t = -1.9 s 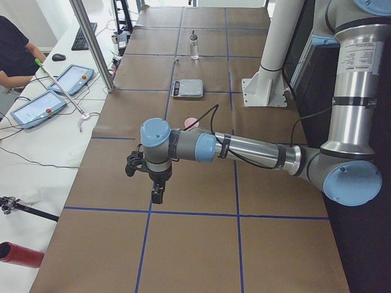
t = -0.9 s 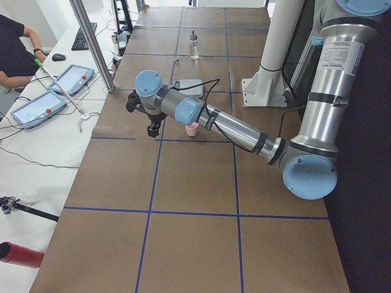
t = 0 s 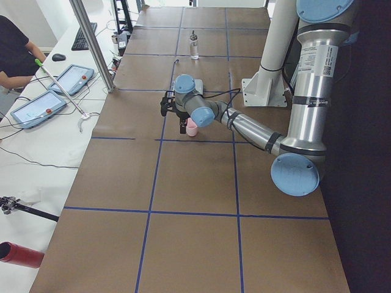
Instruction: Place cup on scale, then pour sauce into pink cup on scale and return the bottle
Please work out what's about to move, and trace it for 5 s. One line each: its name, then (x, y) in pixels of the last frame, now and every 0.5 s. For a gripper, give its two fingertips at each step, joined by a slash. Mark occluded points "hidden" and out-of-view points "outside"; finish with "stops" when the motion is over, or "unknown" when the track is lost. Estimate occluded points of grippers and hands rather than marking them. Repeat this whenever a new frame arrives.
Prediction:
pink cup: (192, 127) (192, 127) (192, 127) (192, 127) (191, 127) (190, 122) (188, 115) (181, 90) (185, 80) (188, 78) (189, 79)
robot's left gripper: (184, 133)/(185, 118) (193, 136)/(192, 122) (192, 135)/(192, 121) (191, 136)/(191, 122) (191, 135)/(191, 125) (193, 132)/(193, 128) (190, 120)/(190, 120) (183, 94)/(183, 94) (189, 81)/(189, 81) (191, 83)/(191, 83) (193, 84)/(193, 84)

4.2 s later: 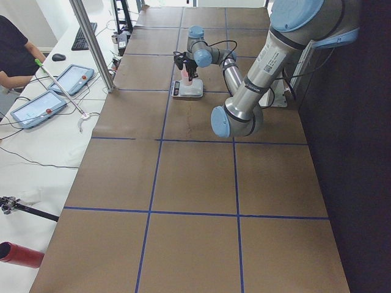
robot's left gripper: (190, 81)/(190, 81) (192, 84)/(192, 84) (194, 85)/(192, 81) (194, 74)/(190, 63) (177, 67)/(174, 54) (159, 80)/(159, 66) (149, 100)/(153, 86) (147, 117)/(155, 104) (147, 139)/(159, 126) (145, 145)/(158, 132) (145, 147)/(157, 134)
robot's right gripper: (189, 4)/(189, 1) (189, 4)/(189, 1) (189, 4)/(189, 1) (187, 3)/outside (186, 1)/outside (194, 10)/(197, 7) (204, 22)/(206, 18) (207, 35)/(209, 29) (201, 43)/(203, 36) (198, 49)/(200, 42) (197, 52)/(199, 45)

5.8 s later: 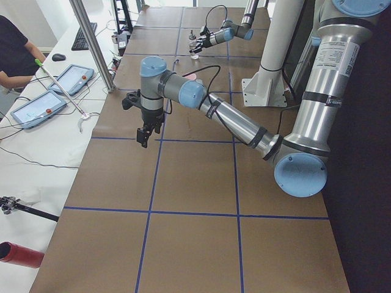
clear glass sauce bottle: (193, 46) (189, 43) (185, 40) (185, 41) (187, 46) (190, 53) (187, 55) stops
robot's left gripper: (145, 147)/(157, 134) (145, 146)/(157, 133) (144, 146)/(157, 133) (142, 158)/(156, 145) (138, 179)/(154, 165) (141, 187)/(156, 171) (141, 189)/(156, 173) (141, 191)/(157, 176) stops
robot's right gripper: (190, 52)/(193, 45) (187, 50)/(188, 45) (182, 46)/(183, 41) (180, 47)/(179, 40) (185, 54)/(183, 44) (187, 59)/(185, 49) (186, 60)/(183, 51) (181, 59)/(179, 51) (181, 60)/(179, 52) (184, 60)/(182, 53) (183, 56)/(181, 50)

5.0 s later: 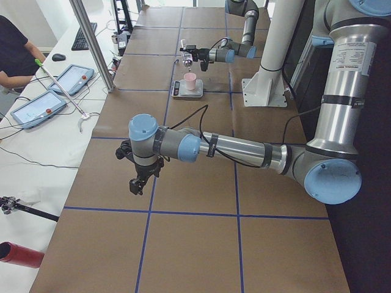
clear glass sauce bottle: (186, 56) (186, 54) (186, 55) (186, 56) (186, 54) (186, 50) (186, 47) (186, 44) stops
robot's left gripper: (141, 193)/(156, 177) (141, 193)/(156, 177) (140, 192)/(156, 176) (139, 191)/(155, 175) (139, 190)/(155, 174) (138, 188)/(154, 173) (137, 186)/(153, 170) stops
robot's right gripper: (183, 56)/(181, 50) (182, 55)/(180, 49) (182, 58)/(181, 50) (182, 60)/(181, 51) (183, 62)/(182, 52) (184, 59)/(182, 50) (183, 52)/(182, 44) (183, 49)/(182, 43) stops

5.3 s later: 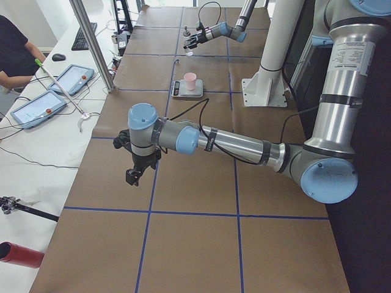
robot's right gripper: (185, 48)/(185, 43) (185, 49)/(185, 44) (186, 50)/(186, 45) (186, 50)/(186, 45) (187, 51)/(188, 44) (190, 52)/(190, 45) (194, 49)/(194, 43) (201, 51)/(200, 44) (211, 44)/(209, 37) (212, 27)/(212, 23) (207, 15)/(206, 11)

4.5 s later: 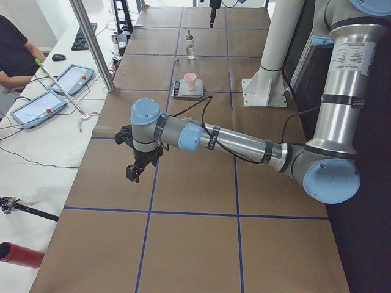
robot's left gripper: (137, 180)/(153, 166) (137, 179)/(154, 165) (138, 181)/(154, 166) (141, 191)/(157, 175) (148, 217)/(161, 198) (152, 225)/(164, 205) (152, 215)/(164, 195) (152, 215)/(164, 194) (154, 211)/(163, 191) (153, 209)/(162, 188) (153, 209)/(162, 188)
robot's right gripper: (212, 28)/(212, 24) (207, 16)/(207, 12) (198, 5)/outside (198, 4)/outside (195, 9)/(193, 5) (193, 7)/(193, 3) stops

